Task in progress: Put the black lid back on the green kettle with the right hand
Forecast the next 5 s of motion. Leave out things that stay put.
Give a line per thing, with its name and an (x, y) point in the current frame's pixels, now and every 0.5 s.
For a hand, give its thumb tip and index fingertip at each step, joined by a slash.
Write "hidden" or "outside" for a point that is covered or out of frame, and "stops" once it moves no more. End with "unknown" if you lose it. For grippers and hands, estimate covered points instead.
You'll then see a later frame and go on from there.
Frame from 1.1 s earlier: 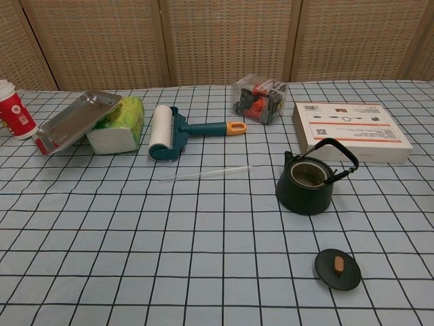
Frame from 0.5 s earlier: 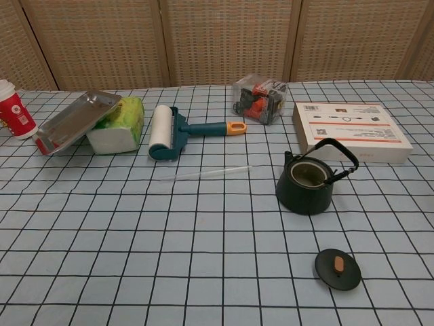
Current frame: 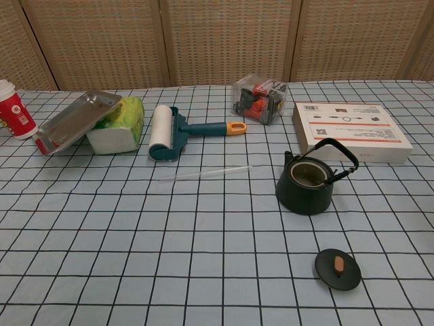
black kettle lid with wooden knob: (338, 270) (338, 270) (338, 270) (338, 270) (338, 270) (336, 269) (337, 267) (340, 262) (345, 241) (339, 196) (315, 170)
right robot hand: outside (433, 270)/(391, 209) (397, 287)/(353, 225) (372, 293)/(333, 234) (357, 294)/(323, 239) (345, 295)/(315, 244) (342, 294)/(316, 246) (344, 289)/(320, 242) (349, 268)/(324, 220) (341, 222)/(320, 175) (315, 190)/(299, 151)

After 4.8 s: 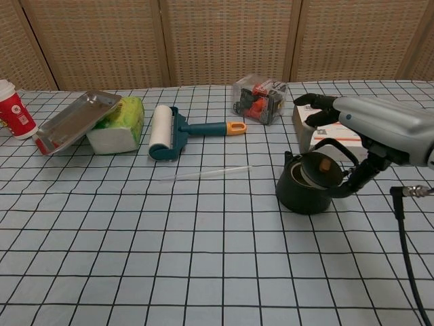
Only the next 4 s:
black kettle lid with wooden knob: (321, 171) (307, 168) (307, 169) (308, 170) stops
right robot hand: (321, 194)/(304, 151) (307, 185)/(292, 150) (307, 185)/(292, 151) (308, 185)/(292, 148) (309, 184)/(287, 136) (308, 180)/(285, 133) (309, 188)/(289, 159) (309, 195)/(292, 170) (313, 197)/(296, 173)

